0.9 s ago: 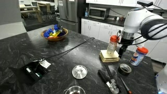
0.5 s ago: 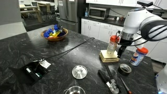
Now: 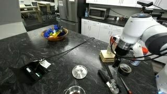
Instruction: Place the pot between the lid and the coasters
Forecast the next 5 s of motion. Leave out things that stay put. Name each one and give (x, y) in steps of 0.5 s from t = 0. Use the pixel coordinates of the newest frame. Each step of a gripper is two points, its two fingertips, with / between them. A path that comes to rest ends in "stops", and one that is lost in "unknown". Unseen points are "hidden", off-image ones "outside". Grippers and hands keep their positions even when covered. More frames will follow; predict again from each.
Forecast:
small steel pot: (75, 93) (75, 93) (75, 93) (75, 93) (75, 93) (75, 93) (75, 93) (75, 93) (73, 88) (71, 82) (71, 57)
gripper: (115, 58)/(114, 66) (113, 62)/(112, 71) (113, 65)/(113, 75) (100, 68)/(98, 78) (87, 75)/(84, 86) (82, 82)/outside (79, 85)/outside (78, 91)/outside (76, 90)/(76, 90) (74, 76)/(74, 77) (76, 54)/(75, 54)

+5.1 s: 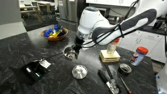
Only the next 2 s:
small steel pot: (71, 54) (79, 47) (87, 51) (90, 54) (90, 55)
gripper: (77, 52)/(76, 52) (85, 47)/(85, 47) (94, 51)/(94, 51) (96, 55)/(96, 55) (97, 55)/(93, 55)

